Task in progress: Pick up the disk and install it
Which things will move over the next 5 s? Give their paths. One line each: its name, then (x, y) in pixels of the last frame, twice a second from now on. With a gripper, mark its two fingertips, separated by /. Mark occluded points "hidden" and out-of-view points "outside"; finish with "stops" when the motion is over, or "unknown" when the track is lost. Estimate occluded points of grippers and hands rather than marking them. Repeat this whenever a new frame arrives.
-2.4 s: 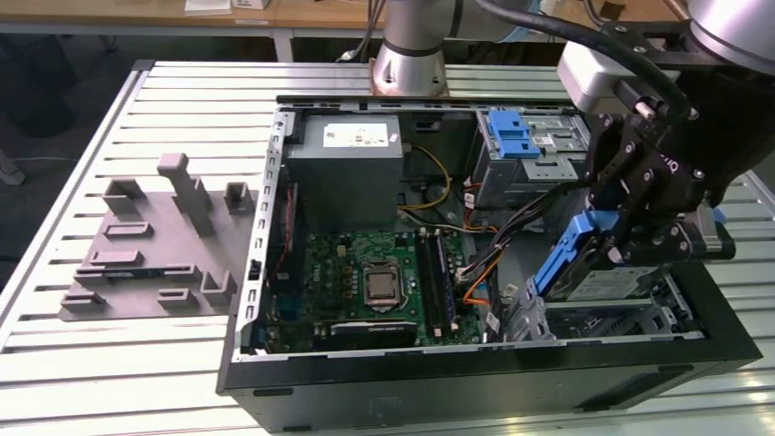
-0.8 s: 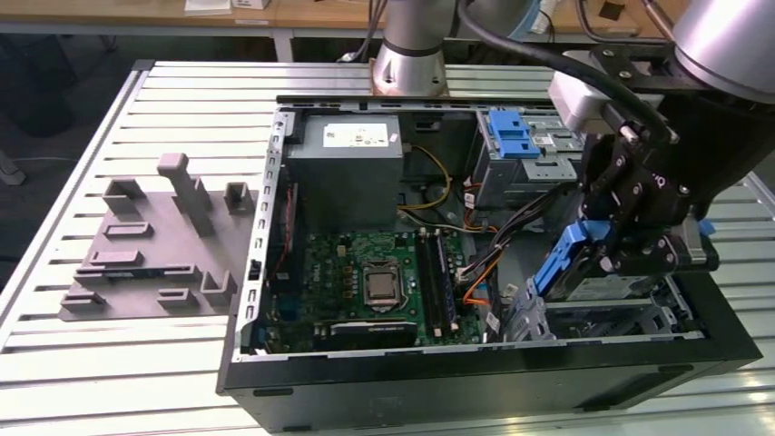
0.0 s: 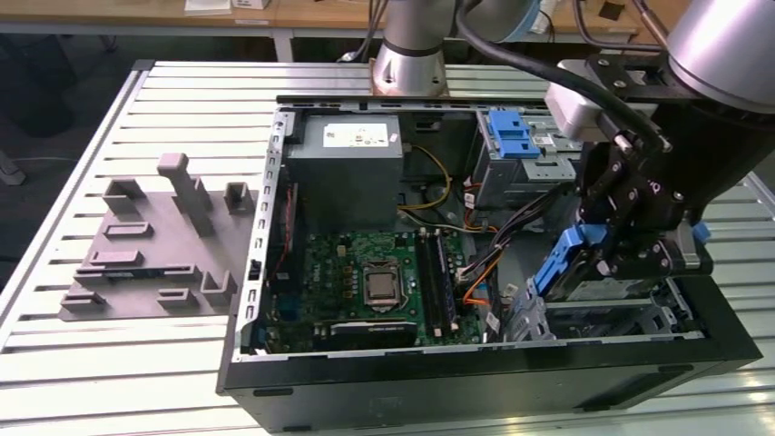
hard disk in blue caddy: (603, 276) (600, 279) (598, 281) (596, 283) (594, 285) (592, 287) (591, 290) (589, 291) (585, 296) (579, 303) (574, 310)
gripper: (578, 245)/(589, 271) (577, 247)/(587, 273) (575, 249)/(585, 275) (573, 251)/(584, 277) (572, 253)/(582, 279) (570, 256)/(580, 281) (569, 257)/(579, 283) stops

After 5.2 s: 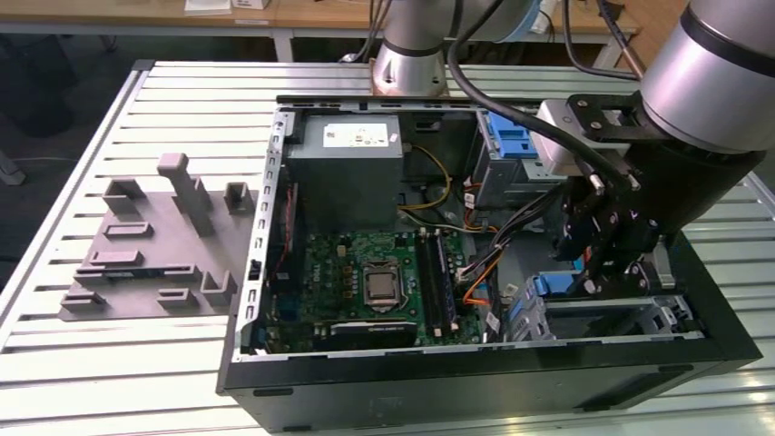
gripper: (566, 256)/(578, 289) (567, 262)/(576, 284) (571, 272)/(572, 274) (571, 272)/(572, 273) (571, 272)/(572, 273) (573, 272)/(573, 273) (578, 272)/(578, 273) (588, 272)/(588, 272) (590, 270)/(590, 271) (596, 269)/(596, 270) (608, 269)/(608, 269)

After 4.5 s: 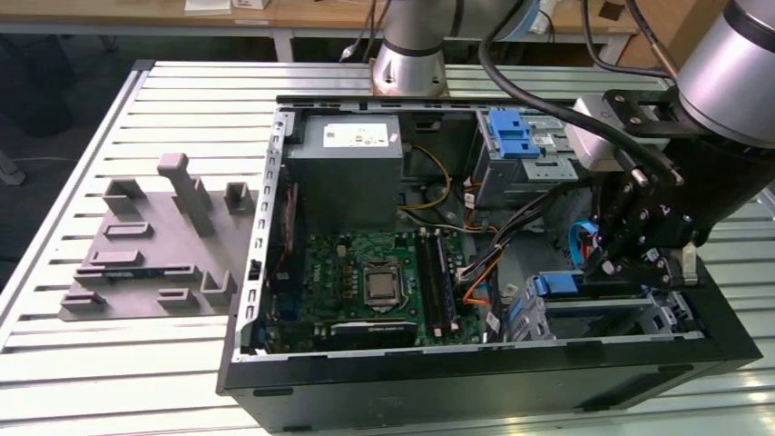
gripper: (596, 269)/(596, 270) (608, 269)/(608, 269) (611, 266)/(611, 266) (615, 263)/(615, 264) (620, 262)/(620, 263) (625, 260)/(625, 260) (629, 256)/(629, 257) (629, 250)/(629, 250) (625, 241)/(625, 242) stops

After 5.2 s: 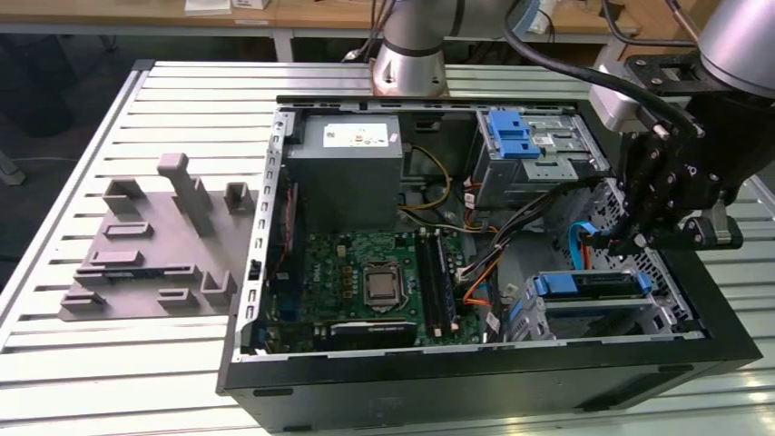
gripper: (622, 236)/(627, 246) (620, 234)/(627, 247) (617, 231)/(626, 249) (616, 232)/(624, 250) (614, 234)/(623, 252) (616, 241)/(619, 247) (616, 241)/(619, 247) (618, 246)/(621, 252) (614, 250)/(617, 255) (609, 255)/(612, 261) (609, 261)/(612, 267)

